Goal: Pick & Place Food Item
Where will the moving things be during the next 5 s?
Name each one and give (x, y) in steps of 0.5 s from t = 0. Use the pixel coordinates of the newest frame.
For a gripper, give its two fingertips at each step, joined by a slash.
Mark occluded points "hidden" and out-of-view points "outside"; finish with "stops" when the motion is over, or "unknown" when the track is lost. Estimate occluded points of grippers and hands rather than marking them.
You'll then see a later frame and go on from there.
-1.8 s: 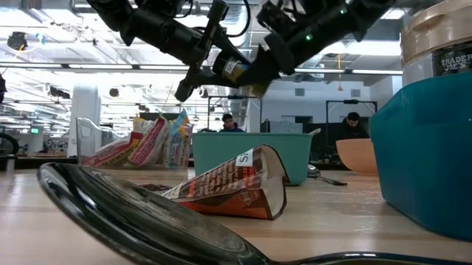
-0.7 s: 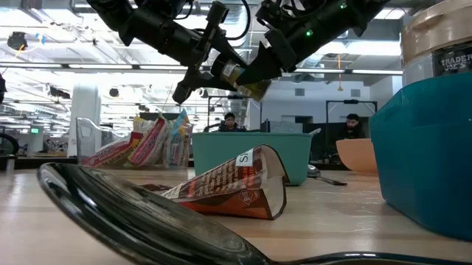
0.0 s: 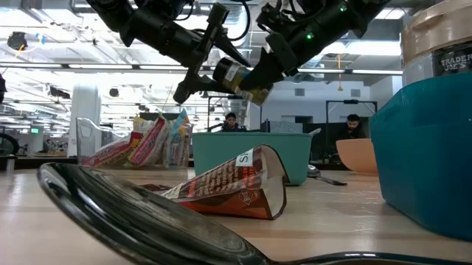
spice jar with black lid: (243, 82) (247, 86) (269, 79) (292, 72) (314, 66) (310, 43) (303, 29) (297, 26) stops
robot's left gripper: (236, 92)/(250, 67) (235, 93)/(251, 66) (236, 92)/(251, 66) (237, 90)/(251, 64) (241, 78)/(255, 54) (264, 70)/(278, 47) (280, 69)/(293, 44) (284, 62)/(294, 37) (285, 64)/(295, 32) (301, 67)/(314, 36) (305, 58)/(317, 28)
robot's right gripper: (241, 89)/(244, 90) (246, 94)/(249, 94) (273, 99)/(275, 97) (302, 94)/(304, 94) (310, 69)/(313, 73) (305, 46)/(306, 53) (297, 29)/(297, 39) (290, 28)/(289, 39) stops

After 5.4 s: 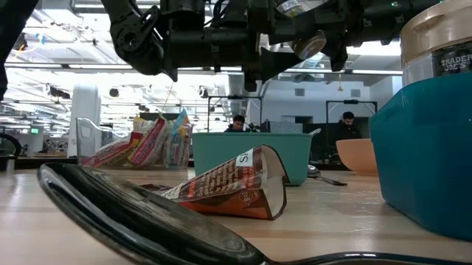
spice jar with black lid: (298, 25) (297, 25) (297, 25) (297, 26) (297, 41) (316, 62) (318, 67) (316, 76) (315, 82) (313, 86) (313, 87)
robot's left gripper: (306, 55)/(316, 30) (307, 52)/(315, 34) (307, 52)/(314, 35) (307, 55)/(314, 39) (307, 69)/(315, 54) (317, 93)/(328, 83) (320, 94)/(330, 83) (313, 107)/(323, 98) (308, 115)/(318, 106) (306, 119)/(316, 110) (306, 120)/(315, 111)
robot's right gripper: (290, 25)/(289, 37) (290, 25)/(289, 37) (290, 25)/(289, 37) (293, 18)/(289, 42) (311, 21)/(306, 46) (324, 22)/(315, 47) (324, 33)/(315, 55) (312, 41)/(304, 61) (315, 45)/(306, 66) (311, 64)/(302, 83) (307, 66)/(300, 84)

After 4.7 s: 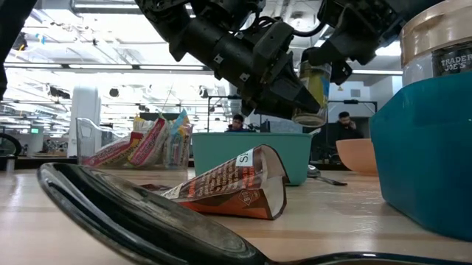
spice jar with black lid: (313, 87) (313, 88) (313, 88) (313, 88) (317, 86) (326, 79) (336, 73) (373, 36) (423, 9) hidden hidden
robot's left gripper: (306, 119)/(315, 111) (306, 120)/(315, 111) (306, 120)/(315, 111) (306, 120)/(315, 111) (307, 120)/(318, 108) (304, 123)/(319, 107) (302, 126)/(316, 111) (304, 123)/(318, 107) (305, 122)/(320, 104) (314, 108)/(330, 88) (316, 106)/(331, 86)
robot's right gripper: (310, 63)/(302, 83) (306, 68)/(301, 82) (306, 69)/(301, 82) (306, 69)/(301, 82) (306, 69)/(301, 82) (311, 71)/(306, 84) (326, 60)/(319, 75) (367, 13)/(351, 37) outside outside outside

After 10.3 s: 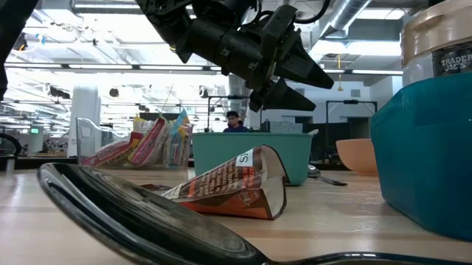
robot's left gripper: (315, 107)/(332, 85) (315, 107)/(332, 83) (304, 56)/(318, 25) (253, 62)/(265, 47) (226, 81)/(236, 76) (213, 101)/(223, 103) (199, 83)/(209, 74) (190, 72)/(196, 54) (192, 66)/(196, 46) (192, 65)/(196, 44) (195, 59)/(199, 37)
robot's right gripper: outside outside outside/(419, 13) (387, 41)/(377, 62) (337, 72)/(347, 87) (326, 100)/(337, 109) (311, 124)/(320, 127) (311, 145)/(322, 147) (311, 160)/(323, 162) stops

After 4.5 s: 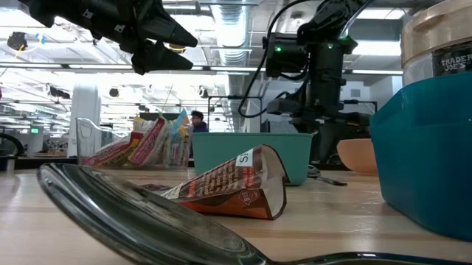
mint green plastic bin: (251, 158) (250, 158) (248, 158) (246, 158) (246, 158) (243, 158) stops
robot's left gripper: (192, 65)/(196, 44) (195, 59)/(199, 37) (196, 57)/(202, 35) stops
robot's right gripper: (310, 163)/(322, 164) (311, 163)/(322, 165) (303, 162)/(315, 164) (308, 163)/(321, 165) (312, 169)/(325, 170) (311, 172)/(323, 173) (314, 172)/(327, 173) (313, 174)/(325, 174) (319, 161)/(329, 160) (317, 160)/(322, 158) (319, 177)/(323, 175)

